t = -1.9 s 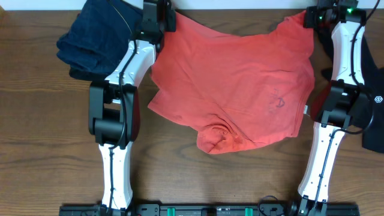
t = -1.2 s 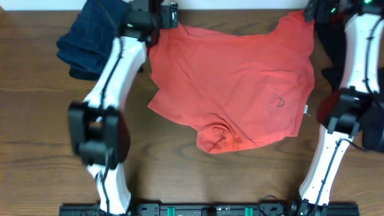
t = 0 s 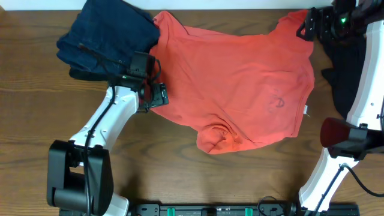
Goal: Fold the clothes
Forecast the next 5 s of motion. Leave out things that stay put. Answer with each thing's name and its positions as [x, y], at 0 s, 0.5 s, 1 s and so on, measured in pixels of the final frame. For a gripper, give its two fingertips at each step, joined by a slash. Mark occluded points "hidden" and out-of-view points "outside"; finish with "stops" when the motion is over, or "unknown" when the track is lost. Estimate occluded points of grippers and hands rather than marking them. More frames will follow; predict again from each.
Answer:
red t-shirt: [234, 84] [234, 84] [234, 84] [233, 85] [223, 89] [221, 89] [220, 89] [216, 89] stops
robot's left gripper: [138, 103]/[161, 98] [144, 108]/[158, 104] [147, 108]/[156, 106] [146, 119]/[147, 119] [127, 109]/[127, 109] [123, 99]/[123, 99] [115, 95]/[116, 95] [111, 89]/[112, 88] [111, 89]/[112, 88] [111, 89]/[112, 89] [110, 93]/[111, 93]
robot's right gripper: [297, 33]/[326, 37] [290, 34]/[317, 36] [287, 34]/[314, 36] [287, 34]/[314, 36] [276, 47]/[302, 49] [222, 90]/[244, 85] [195, 131]/[214, 122] [207, 152]/[219, 146] [222, 145]/[231, 142] [219, 149]/[221, 148] [246, 142]/[246, 142]

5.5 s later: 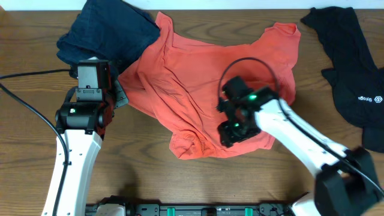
red t-shirt: [214, 91] [214, 91] [215, 96] [216, 95] [217, 92] [218, 89] [218, 89] [220, 90] [233, 88] [243, 91] [238, 102]
robot's left gripper: [108, 92]/[109, 92] [108, 92]/[109, 92] [108, 93]/[109, 92] [108, 96]/[109, 95] [108, 96]/[109, 96] [109, 96]/[110, 96] [109, 96]/[110, 96] [109, 96]/[110, 96] [107, 97]/[108, 97] [104, 109]/[104, 108] [99, 123]/[100, 123]
robot's right gripper: [220, 144]/[236, 137] [215, 153]/[225, 146] [235, 154]/[235, 154] [256, 134]/[256, 134] [246, 102]/[258, 101] [245, 106]/[259, 105] [236, 135]/[249, 135] [247, 138]/[247, 138] [292, 112]/[292, 112] [322, 119]/[322, 119] [321, 128]/[321, 128]

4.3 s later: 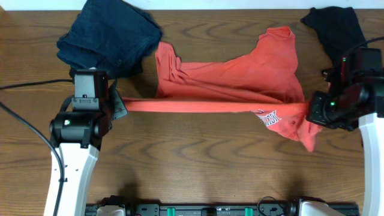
red t-shirt: [245, 85] [240, 97] [236, 109] [235, 111] [235, 111] [235, 111] [235, 111] [235, 111] [235, 110] [234, 107] [234, 105]
robot's left gripper: [107, 104]/[108, 104] [97, 119]/[98, 118] [106, 120]/[106, 120] [127, 116]/[128, 116] [132, 116]/[133, 115] [119, 123]/[142, 121] [130, 80]/[156, 83] [144, 82]/[166, 89] [149, 84]/[163, 89] [155, 82]/[155, 82] [141, 61]/[142, 61]
robot's right gripper: [312, 116]/[312, 116] [325, 123]/[325, 123] [313, 130]/[313, 130] [299, 120]/[299, 120] [288, 119]/[289, 119] [284, 119]/[294, 121] [284, 88]/[301, 90] [282, 86]/[299, 89] [282, 84]/[299, 86] [283, 80]/[298, 82] [279, 59]/[293, 60]

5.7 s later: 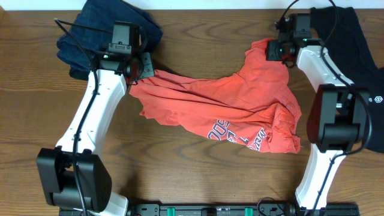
red t-shirt: [233, 102] [233, 102] [235, 94] [238, 82] [238, 77] [230, 79] [207, 115] [225, 106] [232, 91] stops
robot's left gripper: [140, 67]/[141, 67] [138, 67]/[139, 66] [130, 56]/[131, 55] [124, 47]/[125, 47] [115, 38]/[116, 38] [60, 34]/[60, 34] [38, 59]/[39, 58] [104, 22]/[105, 21] [152, 4]/[152, 4] [172, 15]/[172, 15] [156, 13]/[173, 11]
robot's right gripper: [266, 50]/[278, 51] [273, 46]/[273, 46] [290, 43]/[290, 43] [332, 25]/[332, 25] [371, 21]/[371, 21] outside outside outside [355, 16]/[355, 16] [331, 14]/[331, 14] [328, 10]/[335, 12]

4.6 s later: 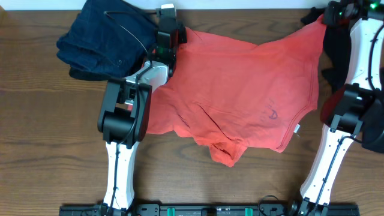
red t-shirt: [230, 90] [230, 90] [229, 90] [229, 90] [229, 90] [229, 90] [229, 91] [229, 92] [229, 92] [236, 98] [242, 102]
robot's left gripper: [171, 18]/[172, 18] [151, 8]/[176, 5] [140, 16]/[169, 17] [109, 56]/[144, 53] [65, 83]/[98, 69] [58, 83]/[89, 66] [65, 84]/[95, 69] [66, 84]/[95, 68] [66, 84]/[96, 69] [67, 93]/[97, 79] [85, 100]/[116, 89]
robot's right gripper: [330, 15]/[330, 15] [323, 9]/[342, 14] [316, 25]/[343, 34] [261, 43]/[288, 46] [228, 99]/[257, 98] [223, 159]/[233, 157] [228, 159]/[237, 159] [234, 155]/[237, 155] [265, 160]/[265, 160] [296, 157]/[296, 157] [313, 145]/[315, 147]

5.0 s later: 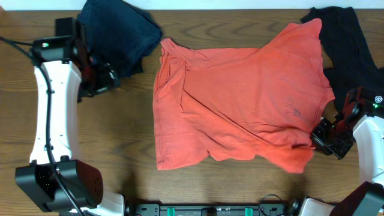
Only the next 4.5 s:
robot's left gripper: [85, 100]/[116, 89] [120, 137]/[149, 128] [148, 161]/[170, 155] [150, 167]/[169, 162] [156, 164]/[167, 161] [161, 155]/[162, 155] [154, 130]/[155, 129] [135, 119]/[136, 118] stops
robot's right gripper: [313, 145]/[315, 147] [309, 139]/[319, 148] [309, 139]/[320, 148] [309, 139]/[319, 148] [309, 140]/[319, 149] [312, 146]/[315, 148] [295, 148]/[302, 153] [273, 161]/[287, 168] [267, 183]/[280, 188] [263, 177]/[274, 183]

